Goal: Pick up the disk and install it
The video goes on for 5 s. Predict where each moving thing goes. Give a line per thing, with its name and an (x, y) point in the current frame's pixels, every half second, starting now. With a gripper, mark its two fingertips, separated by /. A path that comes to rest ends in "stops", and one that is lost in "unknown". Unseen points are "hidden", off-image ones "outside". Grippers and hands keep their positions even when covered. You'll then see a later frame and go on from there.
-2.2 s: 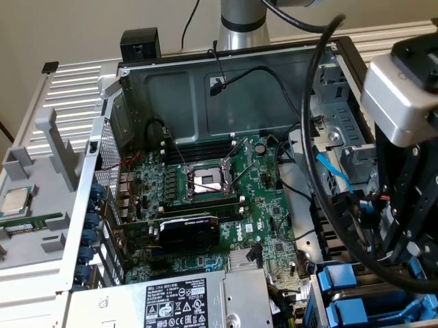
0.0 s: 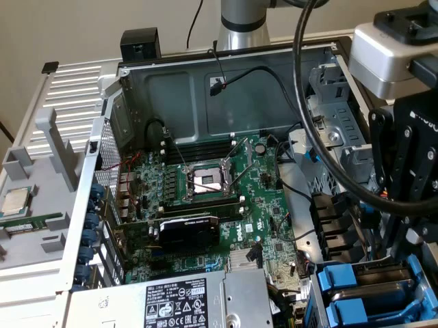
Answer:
black robot gripper: (385, 247)/(396, 258) (384, 247)/(395, 258) (383, 247)/(395, 258) (382, 247)/(393, 258) (381, 248)/(392, 258) (381, 248)/(391, 258) (380, 249)/(389, 258) (379, 249)/(389, 258) (377, 245)/(387, 255) (375, 241)/(384, 250) (375, 242)/(383, 252)

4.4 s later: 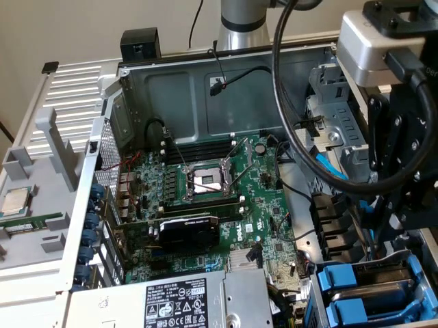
black robot gripper: (375, 241)/(384, 250) (375, 242)/(384, 251) (375, 244)/(383, 253) (375, 246)/(384, 256) (376, 249)/(384, 258) (376, 251)/(385, 260) (376, 251)/(385, 260) (374, 250)/(382, 260) (371, 250)/(379, 259) (370, 251)/(378, 260) (372, 254)/(380, 263)

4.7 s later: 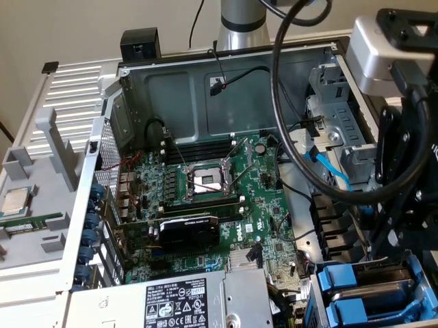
black robot gripper: (370, 251)/(378, 261) (373, 255)/(381, 264) (375, 256)/(383, 266) (374, 259)/(382, 268) stops

